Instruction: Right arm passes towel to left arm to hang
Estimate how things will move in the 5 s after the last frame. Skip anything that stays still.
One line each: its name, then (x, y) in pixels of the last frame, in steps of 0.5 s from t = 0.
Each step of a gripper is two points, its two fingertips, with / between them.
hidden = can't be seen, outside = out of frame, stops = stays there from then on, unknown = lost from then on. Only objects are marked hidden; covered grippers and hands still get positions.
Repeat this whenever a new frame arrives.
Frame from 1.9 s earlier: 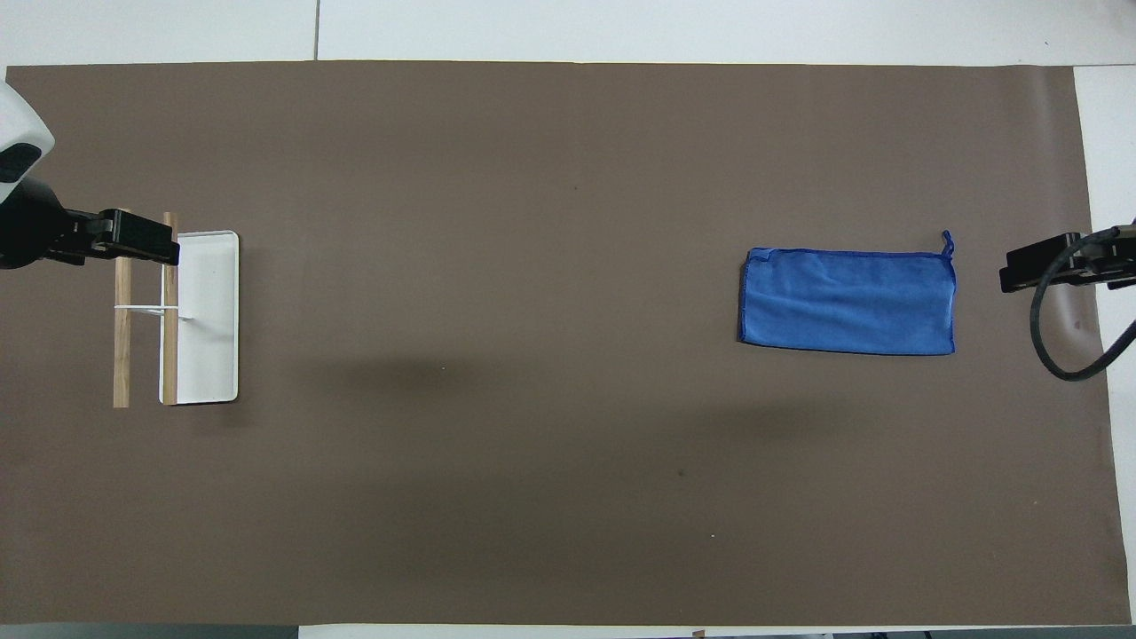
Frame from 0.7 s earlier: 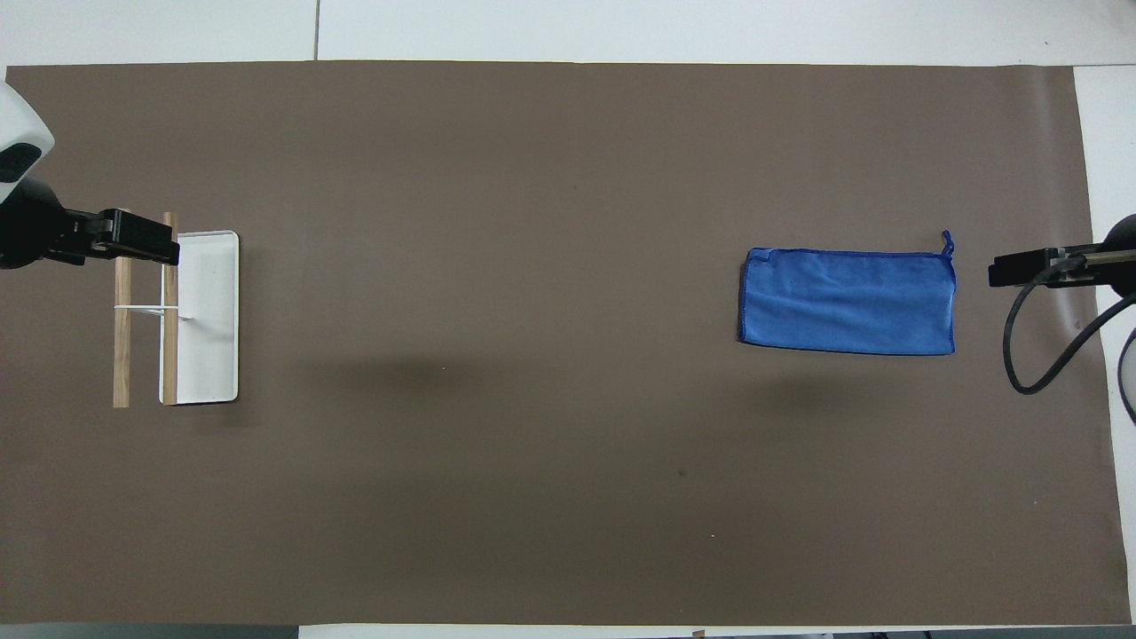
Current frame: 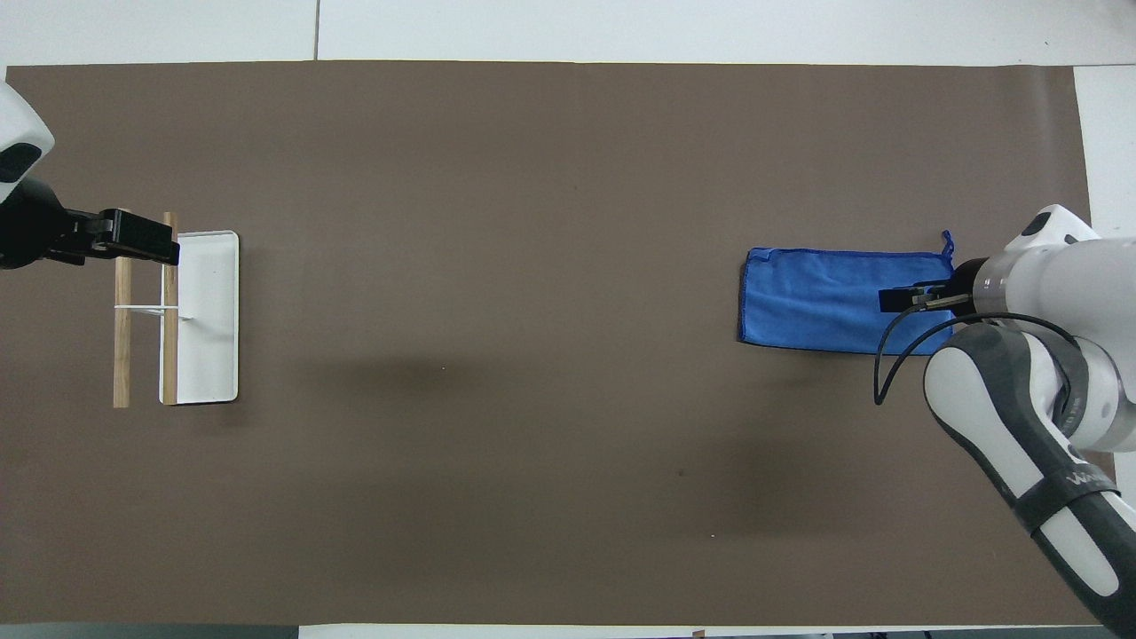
blue towel: (848, 300) (848, 300) (848, 300) (853, 299) (846, 281) (785, 237) (666, 195) (521, 182) (421, 211) (388, 231) (382, 234)
robot's left gripper: (172, 254)/(84, 255) (172, 254)/(84, 255) (172, 254)/(84, 255) (172, 254)/(84, 255) (172, 254)/(84, 255) (172, 254)/(84, 255) (174, 258)/(86, 259) (221, 266)/(134, 281) (288, 245)/(223, 298) (330, 230)/(300, 306) (350, 225)/(343, 305)
robot's right gripper: (948, 288)/(883, 297) (927, 295)/(866, 307) (908, 298)/(869, 308) (890, 301)/(888, 301) (910, 276)/(908, 277) (853, 219)/(850, 219) (695, 154)/(694, 152) (547, 130)/(546, 127) (446, 158)/(446, 155) (407, 189)/(407, 186) (408, 189)/(407, 185)

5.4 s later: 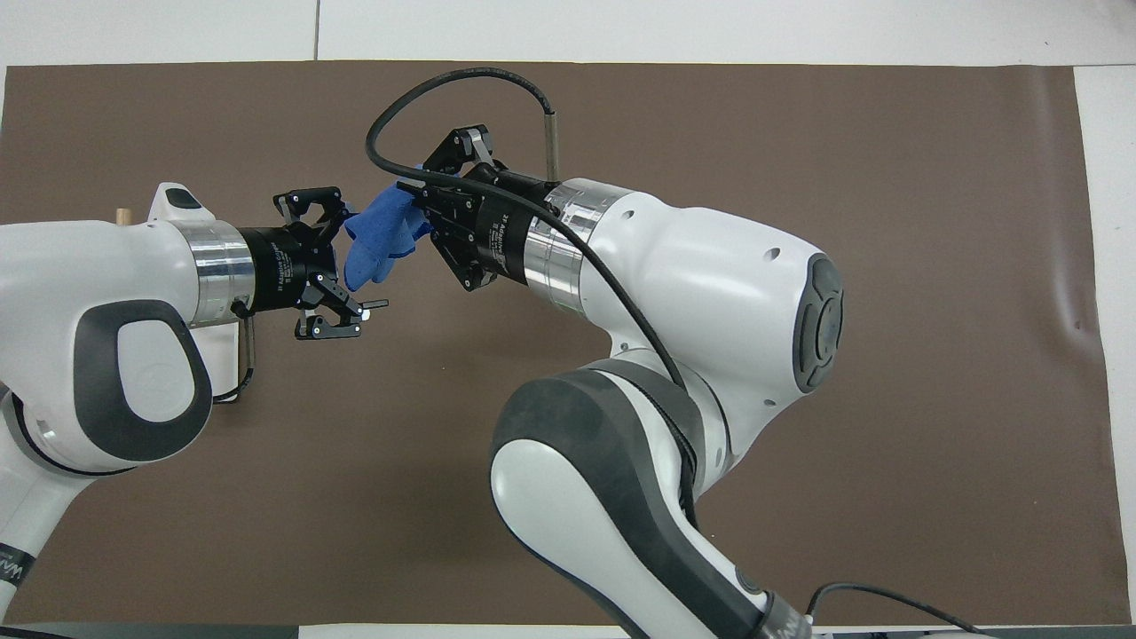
blue towel: (382, 234) (382, 234) (386, 228) (394, 218) (397, 207) (371, 221) (367, 223) (306, 242) (265, 269) (197, 285) (131, 303)
robot's left gripper: (369, 217)/(381, 295) (381, 197)/(408, 272) (394, 199)/(410, 232) (399, 208)/(400, 210) (379, 188)/(379, 189) (357, 155)/(357, 157) (335, 157)/(334, 158) (274, 172)/(274, 174) (235, 212)/(234, 213) (144, 233)/(143, 235) (45, 270)/(45, 271)
robot's right gripper: (408, 189)/(407, 185) (408, 188)/(408, 185) (413, 184)/(413, 181) (415, 183)/(415, 179) (449, 173)/(445, 145) (634, 175)/(594, 109) (840, 190)/(774, 166) (946, 213)/(860, 204) (1098, 270)/(989, 262) (1091, 280)/(985, 274) (1107, 278)/(1003, 278)

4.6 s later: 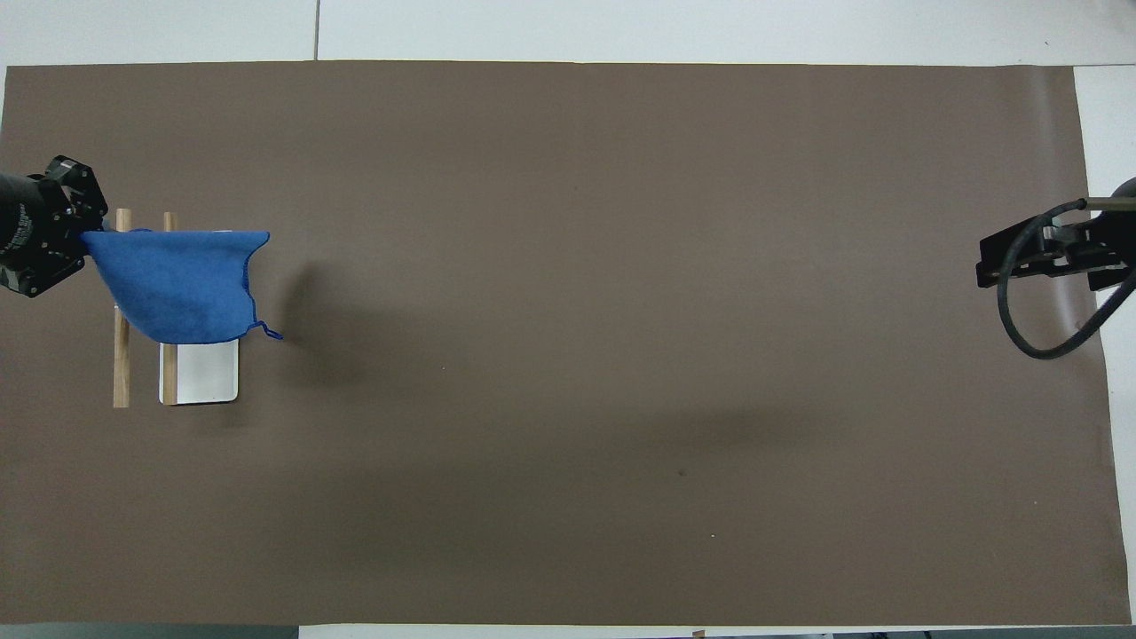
blue towel: (181, 284) (121, 307) (117, 300) (126, 295) (160, 301) stops
robot's left gripper: (120, 237)/(119, 238) (35, 279)/(34, 280) (7, 272)/(7, 273) (10, 259)/(9, 260) (9, 235)/(7, 281) (29, 195)/outside (169, 187)/(106, 235) (147, 220)/(61, 250) (117, 259)/(25, 275) (126, 275)/(34, 289) (125, 269)/(33, 282)

